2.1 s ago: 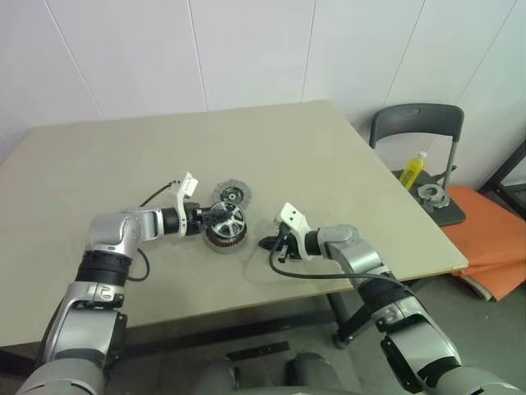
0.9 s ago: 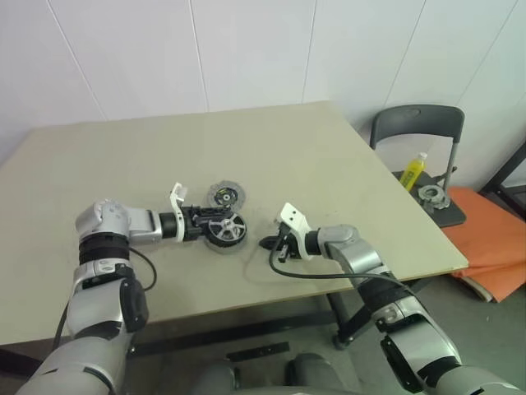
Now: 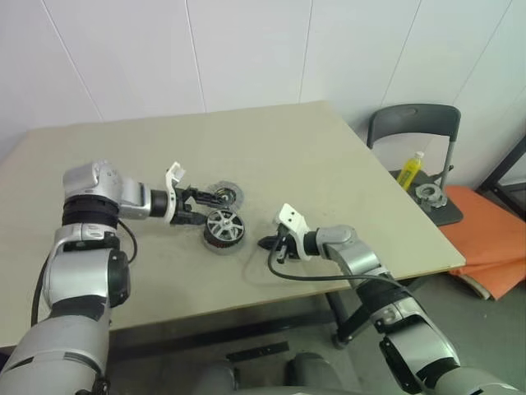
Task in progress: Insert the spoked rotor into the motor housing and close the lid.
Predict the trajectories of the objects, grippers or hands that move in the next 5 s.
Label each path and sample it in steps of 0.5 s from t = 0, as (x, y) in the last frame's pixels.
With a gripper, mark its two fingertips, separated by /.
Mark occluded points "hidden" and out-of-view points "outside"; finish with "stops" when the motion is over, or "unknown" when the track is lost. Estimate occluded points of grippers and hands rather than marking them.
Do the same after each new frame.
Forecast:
round motor housing: (224, 235) (222, 235) (223, 235) (225, 235) (226, 236) (225, 236) (225, 235) (225, 235) (224, 233) (222, 228) (230, 225)
grey motor lid: (224, 197) (222, 197) (223, 197) (225, 197) (227, 197) (225, 198) (225, 197) (225, 197) (230, 195) (242, 191) (257, 203)
left gripper: (228, 202)/(208, 220) (222, 212)/(203, 221) (227, 204)/(210, 186) (230, 210)/(223, 205) (230, 218)/(229, 221) (226, 227)/(225, 230) (202, 230)/(201, 233) (182, 228)/(182, 231) (184, 217)/(184, 220) (178, 200)/(178, 203) (182, 208)/(182, 211)
right gripper: (257, 241)/(258, 244) (256, 242)/(256, 245) (256, 242)/(257, 245) (253, 233)/(254, 236) (250, 225)/(251, 228) (249, 215)/(249, 219) (238, 222)/(239, 226) (243, 239)/(245, 243) (246, 237)/(249, 240) (242, 234)/(245, 237) (237, 236)/(239, 239)

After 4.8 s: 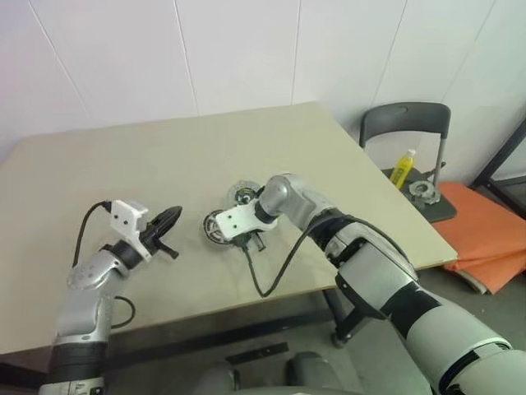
spoked rotor: (223, 226) (241, 217) (243, 231) (246, 239) stops
round motor housing: (223, 229) (241, 221) (243, 233) (246, 242) stops
grey motor lid: (245, 197) (275, 211) (283, 223) (289, 229) (287, 228) (286, 228) (286, 226) (277, 219) (262, 208) stops
left gripper: (182, 207)/(182, 210) (183, 209)/(183, 212) (186, 210)/(186, 213) (193, 212)/(193, 216) (202, 211)/(202, 214) (203, 212)/(203, 215) (205, 213)/(205, 217) (213, 217)/(213, 220) (223, 224)/(223, 228) (225, 227)/(224, 230) (228, 230)/(227, 233)
right gripper: (235, 238)/(238, 241) (239, 232)/(242, 235) (235, 251)/(238, 254) (231, 225)/(233, 228) (299, 206)/(302, 209) (314, 229)/(318, 233) (297, 234)/(303, 243) (275, 228)/(280, 239) (262, 215)/(267, 230) (269, 211)/(275, 230) (266, 203)/(271, 221)

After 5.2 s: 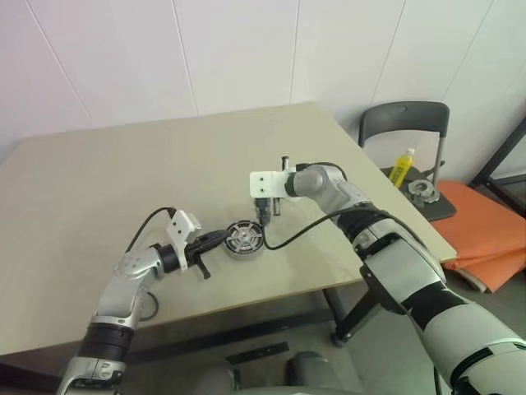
grey motor lid: (262, 207) (254, 212) (252, 215) (243, 227) (242, 235) (243, 235) (244, 235) (243, 235) (243, 235) (245, 238) (246, 240)
left gripper: (229, 231)/(228, 235) (228, 235)/(228, 238) (227, 233)/(226, 236) (209, 215)/(209, 218) (204, 219)/(204, 222) (209, 221)/(209, 224) (209, 221)/(209, 224) (210, 223)/(210, 226) (213, 225)/(213, 228) stops
right gripper: (263, 198)/(266, 214) (253, 202)/(256, 207) (250, 204)/(253, 209) (249, 221)/(251, 225) (240, 226)/(243, 230) (229, 218)/(235, 225) (229, 215)/(235, 221) (231, 220)/(235, 225) (238, 216)/(233, 245) (237, 223)/(234, 249) (236, 225)/(237, 250)

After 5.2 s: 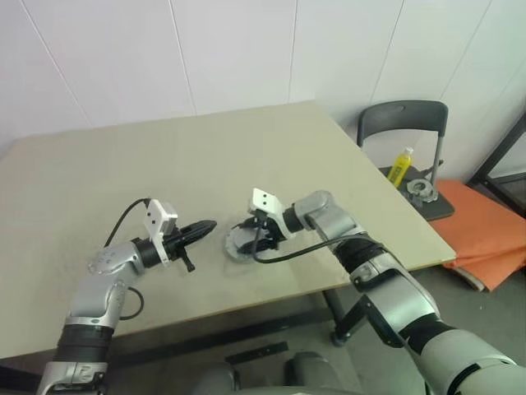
round motor housing: (246, 244) (244, 241) (244, 239) (246, 239) (246, 239) (248, 239) (251, 239) (253, 240) (257, 241) (260, 241) (261, 242)
grey motor lid: (246, 240) (243, 237) (243, 233) (246, 235) (246, 235) (248, 235) (251, 235) (253, 236) (257, 236) (260, 237) (261, 238)
left gripper: (216, 221)/(216, 225) (209, 225)/(209, 228) (200, 227)/(200, 230) (202, 227)/(202, 231) (203, 228)/(203, 231) (212, 225)/(212, 229) (222, 223)/(222, 226) (239, 221)/(239, 225) (248, 225)/(247, 228) (256, 229)/(256, 232) (260, 230)/(260, 234)
right gripper: (235, 226)/(238, 251) (237, 221)/(234, 245) (238, 218)/(233, 241) (238, 222)/(236, 245) (239, 221)/(237, 244) (242, 221)/(239, 244) (244, 221)/(241, 244) (246, 221)/(243, 244) (249, 221)/(245, 244) (252, 221)/(248, 244) (253, 222)/(248, 250)

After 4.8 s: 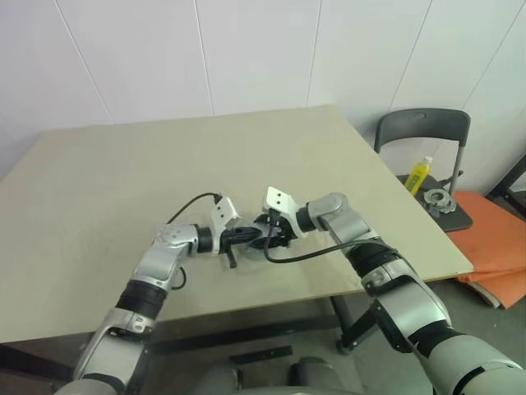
round motor housing: (262, 242) (261, 243) (260, 244) (260, 244) (260, 244) (261, 244) (259, 244) (251, 244) (253, 235) (252, 234) (253, 229)
grey motor lid: (262, 238) (261, 239) (260, 239) (260, 239) (260, 239) (261, 239) (259, 239) (251, 239) (253, 230) (252, 229) (253, 223)
left gripper: (261, 231)/(261, 235) (260, 231)/(259, 234) (259, 231)/(258, 235) (260, 234)/(259, 237) (260, 237)/(259, 240) (261, 239)/(260, 242) (261, 240)/(260, 243) (259, 241)/(258, 244) (257, 247)/(256, 250) (257, 238)/(256, 241) (256, 223)/(256, 226)
right gripper: (253, 221)/(249, 244) (254, 222)/(249, 248) (256, 221)/(249, 245) (264, 221)/(255, 240) (271, 221)/(261, 234) (274, 233)/(265, 243) (268, 250)/(264, 255) (251, 248)/(251, 251) (251, 228)/(270, 239) (258, 231)/(269, 237) (261, 230)/(267, 234)

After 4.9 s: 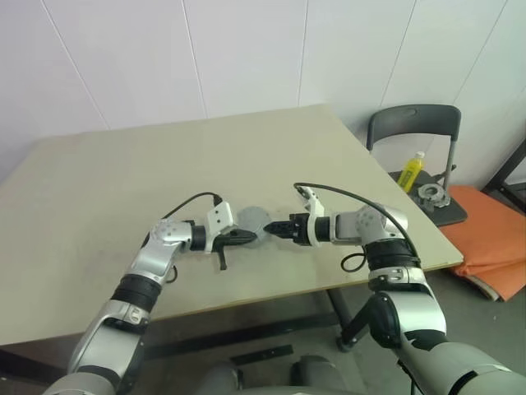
round motor housing: (252, 230) (256, 227) (255, 227) (254, 226) (254, 225) (253, 220) (254, 219) (252, 216) (250, 213) (247, 212) (243, 213)
grey motor lid: (252, 224) (256, 221) (255, 221) (254, 221) (254, 220) (253, 215) (254, 214) (252, 211) (250, 208) (247, 207) (243, 208)
left gripper: (257, 235)/(256, 238) (253, 175)/(253, 179) (254, 191)/(253, 194) (255, 206)/(254, 209) (254, 212)/(253, 215) (252, 213)/(251, 216) (252, 212)/(251, 216) (253, 213)/(252, 217) (253, 214)/(253, 218) (252, 203)/(251, 206) (232, 197)/(231, 200)
right gripper: (263, 228)/(268, 231) (254, 240)/(263, 244) (250, 238)/(262, 243) (246, 236)/(261, 242) (244, 232)/(261, 240) (243, 221)/(262, 234) (246, 217)/(263, 231) (251, 213)/(264, 224) (255, 208)/(266, 218) stops

